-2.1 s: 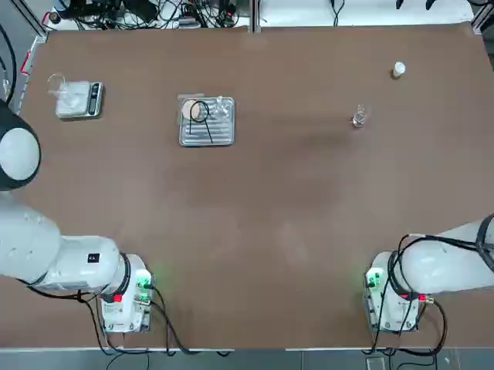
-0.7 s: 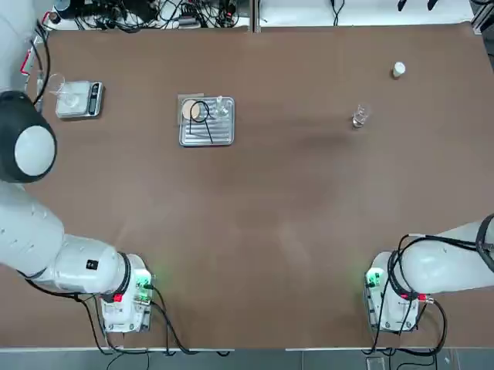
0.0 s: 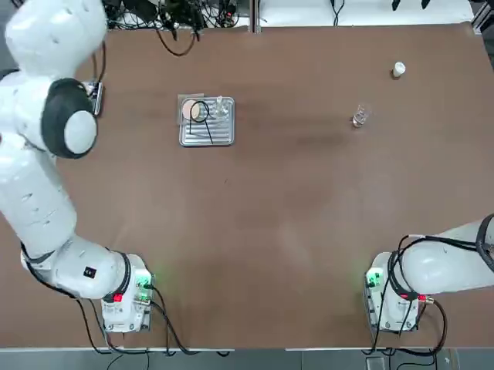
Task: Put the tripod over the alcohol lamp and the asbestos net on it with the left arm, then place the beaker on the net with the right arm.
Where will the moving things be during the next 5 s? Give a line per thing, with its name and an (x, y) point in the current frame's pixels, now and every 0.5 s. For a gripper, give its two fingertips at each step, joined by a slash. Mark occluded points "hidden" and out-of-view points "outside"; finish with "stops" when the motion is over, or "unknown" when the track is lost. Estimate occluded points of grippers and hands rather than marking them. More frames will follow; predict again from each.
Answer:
left gripper: (175, 40)/(198, 41) (191, 54)/(212, 55) (205, 71)/(225, 72) (207, 79)/(225, 80) (212, 90)/(229, 92) (215, 99)/(230, 101) (215, 102)/(230, 103) (216, 103)/(228, 103) stops
right gripper: (394, 10)/(423, 8) (392, 16)/(419, 9) (408, 18)/(427, 9) (414, 29)/(417, 36) (414, 40)/(416, 56) (409, 56)/(413, 77) (401, 71)/(405, 92) (394, 85)/(397, 107) (387, 94)/(390, 116) (382, 99)/(383, 120) (377, 97)/(377, 119)

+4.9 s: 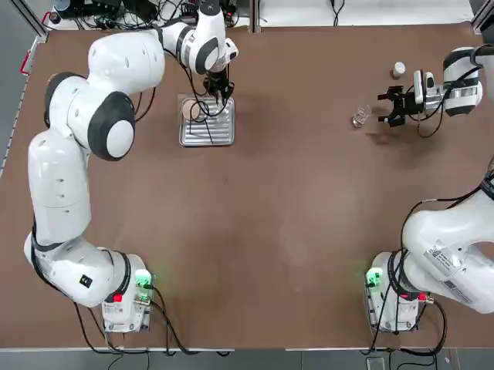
glass alcohol lamp: (220, 109) (220, 109) (221, 100) (234, 99) (254, 111) (267, 128) (269, 134) stops
left gripper: (217, 103)/(225, 104) (217, 103)/(225, 104) (216, 94)/(224, 95) (230, 93)/(237, 94) (250, 106)/(257, 107) (263, 122)/(271, 122) (265, 127)/(273, 128) (264, 127)/(274, 127) (260, 115)/(274, 116) (240, 90)/(256, 89) (213, 71)/(229, 69)
right gripper: (377, 97)/(378, 119) (374, 97)/(374, 119) (370, 99)/(371, 121) (369, 97)/(369, 120) (367, 97)/(367, 120) (364, 97)/(365, 120) (363, 96)/(364, 119) (362, 96)/(363, 119) (361, 98)/(362, 120) stops

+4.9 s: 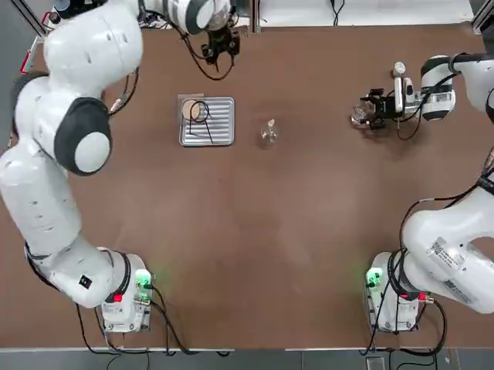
black wire tripod: (200, 118) (200, 118) (200, 118) (200, 118) (200, 118) (200, 118) (200, 118) (201, 118) (201, 117) (204, 109) (224, 99)
left gripper: (216, 66)/(233, 65) (198, 88)/(214, 86) (184, 106)/(199, 104) (185, 113)/(199, 110) (186, 120)/(199, 117) (188, 123)/(198, 120) (189, 123)/(196, 121) (190, 123)/(195, 121) (190, 120)/(195, 119) (193, 111)/(198, 110) (213, 100)/(218, 100)

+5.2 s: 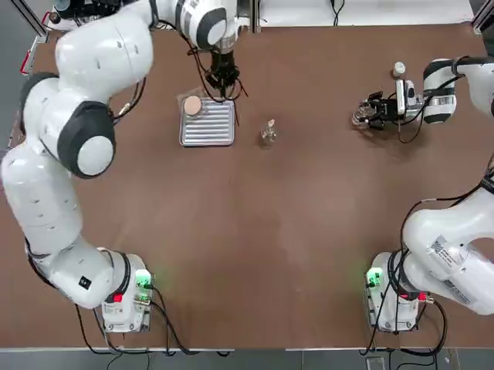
black wire tripod: (232, 96) (258, 111) (269, 119) (270, 123) (269, 123) (268, 123) stops
left gripper: (222, 96)/(226, 96) (248, 111)/(253, 111) (259, 120)/(264, 120) (261, 123)/(266, 123) (261, 124)/(265, 124) (259, 123)/(263, 123) stops

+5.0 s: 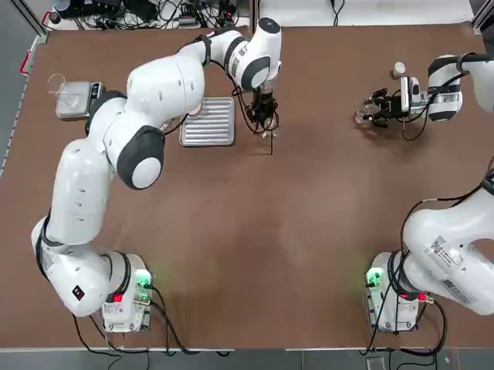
left gripper: (256, 126)/(266, 126) (254, 125)/(270, 125) (254, 121)/(271, 121) (243, 96)/(261, 96) (209, 52)/(228, 52) (176, 39)/(192, 36) (163, 47)/(173, 40) (161, 58)/(169, 49) (167, 73)/(171, 64) (171, 87)/(175, 79) (174, 95)/(178, 88)

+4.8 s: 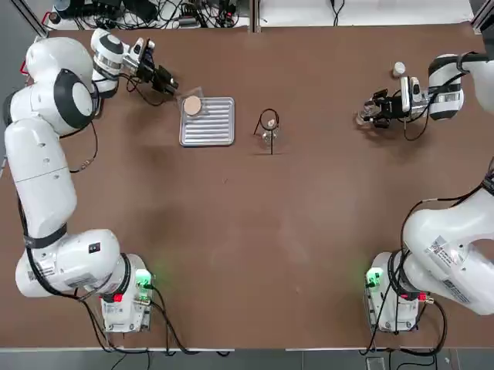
square asbestos net: (192, 106) (192, 106) (192, 106) (192, 106) (192, 106) (192, 89) (201, 69) (220, 69) (252, 71) (269, 84) (267, 103)
left gripper: (173, 93)/(177, 86) (176, 98)/(179, 91) (178, 98)/(180, 92) (180, 97)/(181, 94) (179, 97)/(179, 95) (177, 80)/(177, 78) (185, 62)/(185, 59) (204, 62)/(204, 59) (236, 65)/(236, 62) (253, 78)/(253, 74) (251, 95)/(251, 92)

